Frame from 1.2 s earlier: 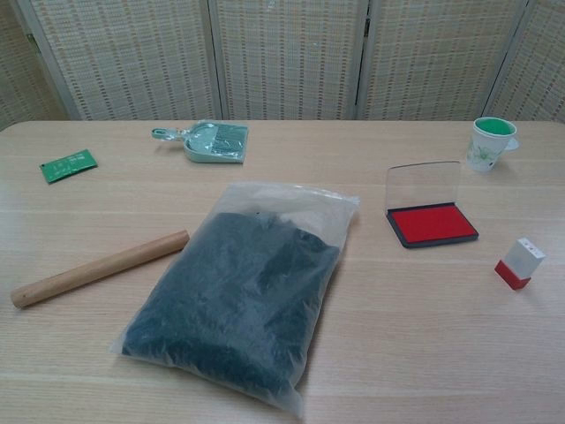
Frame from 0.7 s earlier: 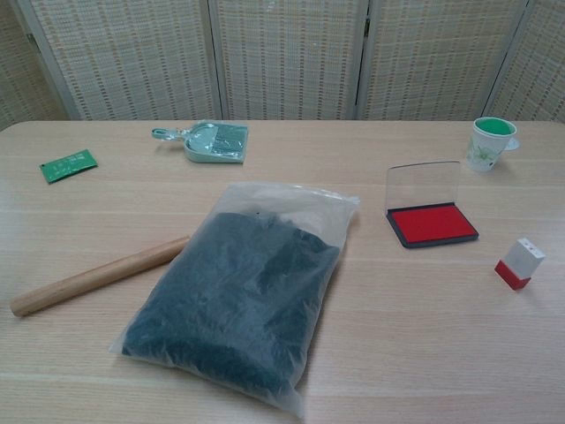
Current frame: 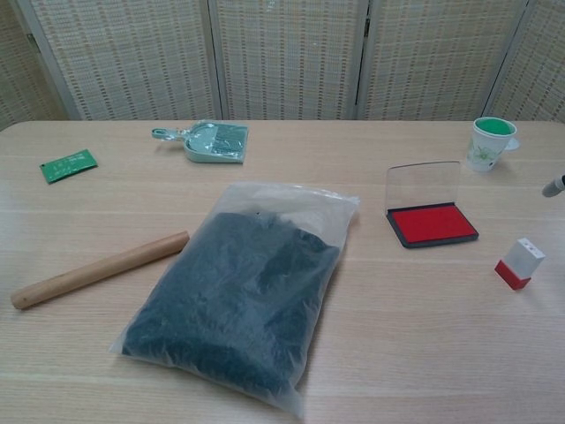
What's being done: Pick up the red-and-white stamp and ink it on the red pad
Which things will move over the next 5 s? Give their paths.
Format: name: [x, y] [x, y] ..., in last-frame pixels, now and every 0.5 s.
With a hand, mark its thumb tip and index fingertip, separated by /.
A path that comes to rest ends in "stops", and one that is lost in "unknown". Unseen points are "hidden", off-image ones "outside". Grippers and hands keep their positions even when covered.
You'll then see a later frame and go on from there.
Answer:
red-and-white stamp: [520, 263] [520, 263] [520, 263] [520, 263] [520, 263] [518, 258] [516, 239] [512, 213] [492, 204] [474, 204] [461, 206]
right robot hand: [563, 249]/[546, 193] [561, 258]/[514, 208] [547, 266]/[502, 226] [539, 269]/[500, 235] [538, 270]/[504, 240] [533, 263]/[511, 241] [530, 244]/[513, 224] [525, 217]/[509, 197] [503, 206]/[490, 188] [484, 205]/[473, 188] [468, 206]/[459, 190]

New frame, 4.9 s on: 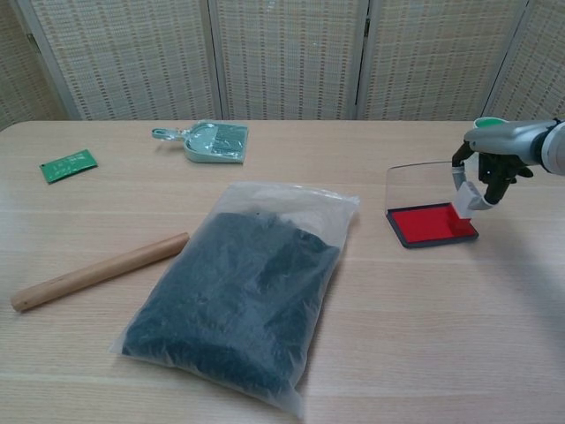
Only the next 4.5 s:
red-and-white stamp: [463, 206] [454, 208] [451, 211] [451, 213] [466, 207] [477, 237] [480, 258] [483, 266] [485, 271] [485, 271]
right robot hand: [471, 206]/[462, 189] [460, 209]/[451, 192] [457, 212]/[448, 196] [457, 213]/[448, 197] [474, 210]/[461, 189] [486, 240]/[469, 220] [490, 261]/[471, 241] [494, 270]/[468, 242] [507, 274]/[447, 210] [530, 265]/[460, 193]

